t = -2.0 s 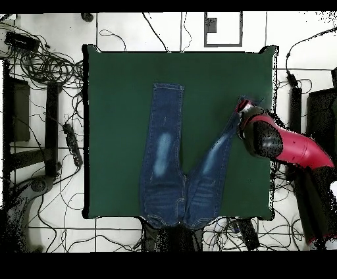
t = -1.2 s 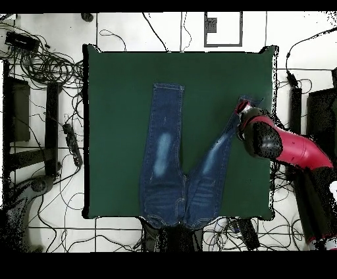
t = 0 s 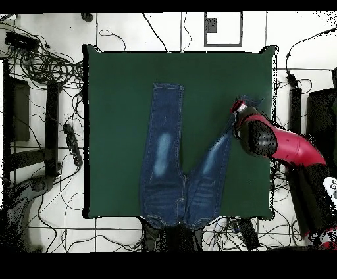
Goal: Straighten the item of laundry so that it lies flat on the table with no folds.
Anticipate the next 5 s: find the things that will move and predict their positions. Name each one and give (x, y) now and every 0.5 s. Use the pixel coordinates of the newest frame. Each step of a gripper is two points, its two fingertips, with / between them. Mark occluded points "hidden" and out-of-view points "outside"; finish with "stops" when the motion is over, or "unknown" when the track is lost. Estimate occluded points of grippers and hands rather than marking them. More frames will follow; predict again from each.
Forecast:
gripper: (241, 101)/(249, 107) (229, 100)/(236, 105) (224, 96)/(231, 102) (226, 91)/(233, 97) (238, 86)/(245, 93) (244, 83)/(251, 90) (239, 87)/(246, 93) (233, 91)/(240, 97) (233, 94)/(240, 100) (233, 97)/(240, 103) (233, 98)/(240, 104)

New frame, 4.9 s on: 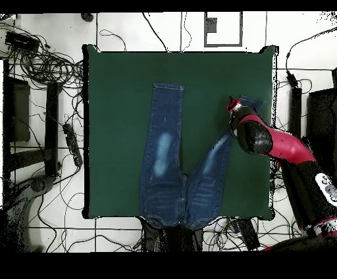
blue denim jeans: (188, 163) (188, 162) (189, 162) (189, 162) (189, 161) (190, 160) (192, 158) (194, 153) (195, 151) stops
gripper: (233, 98)/(240, 104) (234, 97)/(240, 103) (240, 101)/(240, 101) (240, 100)/(240, 100) (235, 93)/(240, 99) (236, 90)/(241, 96) (238, 81)/(241, 88) (237, 73)/(240, 79) (234, 69)/(238, 75) stops

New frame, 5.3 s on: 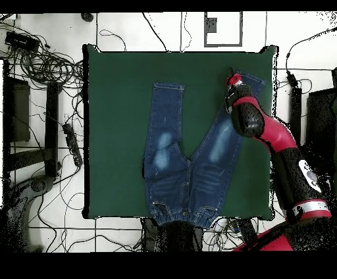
gripper: (234, 69)/(238, 75) (229, 71)/(234, 78) (220, 76)/(227, 82) (235, 72)/(242, 79) (229, 73)/(237, 81) (204, 71)/(213, 79) (181, 73)/(190, 81) (172, 78)/(180, 86) (171, 81)/(178, 89) (171, 83)/(177, 90) (172, 77)/(178, 84)

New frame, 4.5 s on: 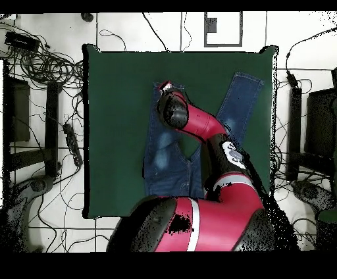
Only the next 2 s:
blue denim jeans: (195, 150) (194, 148) (193, 145) stops
gripper: (171, 83)/(177, 90) (172, 77)/(178, 84) (167, 59)/(173, 67) (166, 54)/(172, 62) (170, 54)/(177, 63)

